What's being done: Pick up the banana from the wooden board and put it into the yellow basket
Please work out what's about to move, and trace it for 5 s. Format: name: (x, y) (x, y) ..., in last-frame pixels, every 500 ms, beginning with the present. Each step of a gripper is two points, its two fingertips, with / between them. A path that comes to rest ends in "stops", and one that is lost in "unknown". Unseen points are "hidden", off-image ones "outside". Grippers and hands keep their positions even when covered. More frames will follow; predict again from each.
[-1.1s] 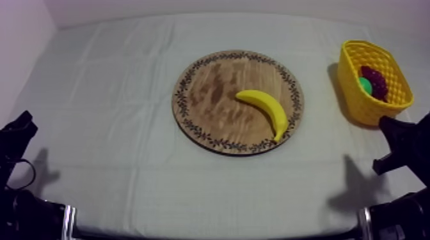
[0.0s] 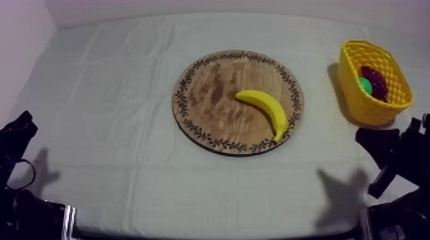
yellow banana: (269, 107) (269, 107) (269, 107) (269, 107) (269, 107) (269, 107) (268, 106) (266, 106) (264, 105) (269, 81) (284, 54)
robot's right gripper: (360, 131)/(360, 131) (356, 86)/(356, 86) (306, 44)/(306, 43) (278, 57)/(287, 45) (270, 73)/(299, 36) (260, 100)/(287, 68) (256, 114)/(282, 86) (262, 112)/(275, 98) (260, 111)/(269, 100) (261, 83)/(272, 71) (276, 55)/(289, 43)

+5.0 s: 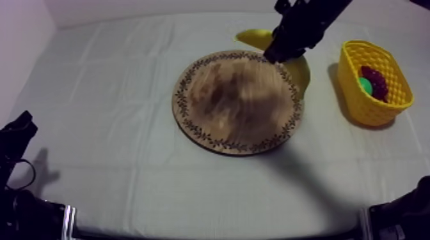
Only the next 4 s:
yellow banana: (284, 54) (326, 32) (364, 42) (392, 53) (381, 67) (371, 81) stops
robot's right gripper: (276, 55)/(289, 43) (318, 33)/(333, 27) (364, 36)/(378, 35) (387, 48)/(400, 49) (371, 67)/(386, 68) (358, 65)/(392, 67) (377, 44)/(411, 48) (398, 58)/(412, 59) (405, 107)/(406, 106)

